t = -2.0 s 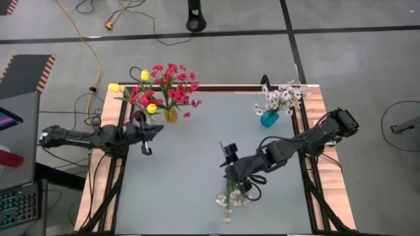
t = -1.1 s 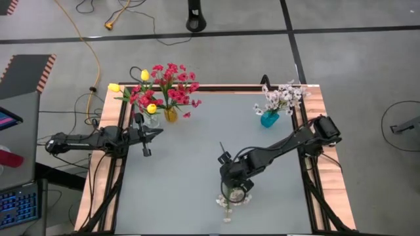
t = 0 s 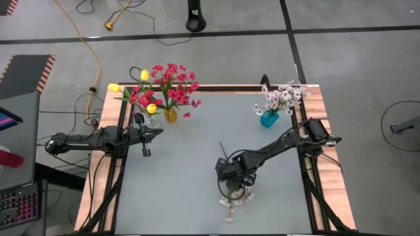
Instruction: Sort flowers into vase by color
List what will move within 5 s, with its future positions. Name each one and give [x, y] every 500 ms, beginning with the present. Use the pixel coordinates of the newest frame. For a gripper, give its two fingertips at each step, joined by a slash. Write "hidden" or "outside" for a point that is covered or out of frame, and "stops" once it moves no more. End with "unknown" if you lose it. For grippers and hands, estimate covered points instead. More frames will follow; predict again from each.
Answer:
white blossom sprig: [232, 190] [222, 184] [214, 183] [216, 164] [240, 134] [255, 117] [264, 110] [258, 117] [264, 117] [277, 109] [280, 105]
robot's right gripper: [235, 176]/[228, 173] [230, 176]/[229, 175] [226, 173]/[225, 172] [228, 157]/[228, 157] [242, 137]/[242, 136] [259, 118]/[259, 117] [266, 115]/[267, 114] [262, 119]/[262, 119] [256, 120]/[256, 119] [271, 112]/[272, 112] [272, 111]/[273, 110]

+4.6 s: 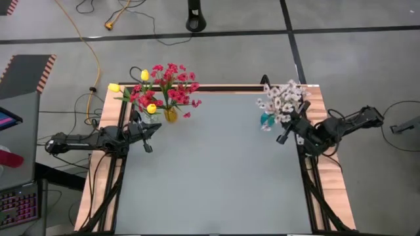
white blossom sprig: [280, 107] [280, 105] [279, 103] [279, 99] [281, 99] [282, 98] [284, 97] [284, 99] stops
robot's right gripper: [272, 111]/[273, 110] [272, 111]/[273, 110] [270, 110]/[270, 110] [271, 106]/[272, 106] [272, 106]/[273, 105] [271, 106]/[277, 102] [272, 106]/[279, 101] [273, 108]/[279, 103] [272, 107]/[278, 102] [275, 112]/[281, 106] [273, 114]/[279, 108]

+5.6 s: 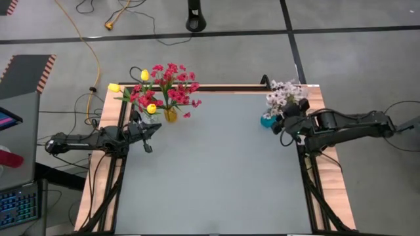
white blossom sprig: [283, 102] [283, 102] [282, 103] [283, 105] [283, 107] [282, 109] [283, 110] [284, 111] [284, 110] stops
robot's left gripper: [161, 125]/[161, 125] [161, 125]/[161, 125] [161, 125]/[161, 125] [161, 125]/[161, 125] [161, 125]/[161, 125] [161, 125]/[161, 125] [161, 125]/[161, 125] [161, 125]/[161, 125] [164, 130]/[164, 130] [180, 133]/[180, 133] [189, 131]/[189, 131]
robot's right gripper: [273, 110]/[280, 105] [274, 105]/[282, 101] [271, 109]/[279, 106] [269, 117]/[276, 112] [269, 115]/[277, 110] [268, 121]/[274, 115] [272, 119]/[278, 113] stops

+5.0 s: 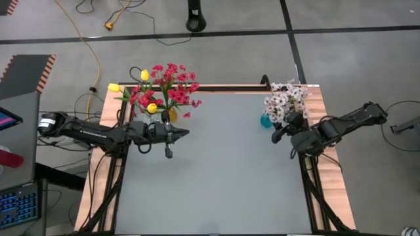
yellow tulip: [152, 111] [152, 111] [152, 111] [152, 111] [148, 111] [142, 114] [141, 115] [140, 115] [139, 116] [136, 116] [134, 115]
robot's left gripper: [189, 131]/[189, 131] [189, 132]/[189, 132] [189, 132]/[189, 132] [189, 132]/[189, 132] [182, 126]/[182, 126] [172, 127]/[172, 127] [169, 129]/[169, 129] [168, 130]/[168, 130] [168, 129]/[168, 129] [164, 127]/[164, 127] [157, 127]/[157, 127]
robot's right gripper: [269, 117]/[275, 112] [275, 116]/[280, 110] [285, 105]/[290, 100] [296, 91]/[301, 85] [291, 113]/[290, 102] [266, 143]/[264, 132] [262, 169]/[262, 169] [254, 184]/[254, 184] [256, 173]/[256, 172] [251, 147]/[251, 147] [256, 138]/[256, 138]

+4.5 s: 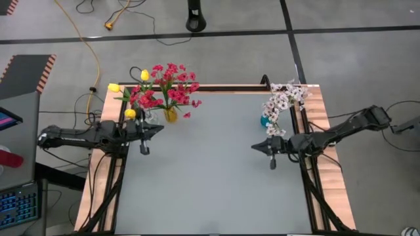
robot's right gripper: [251, 147]/[251, 147] [256, 138]/[256, 138] [263, 132]/[263, 132] [264, 129]/[265, 128] [263, 133]/[264, 132] stops

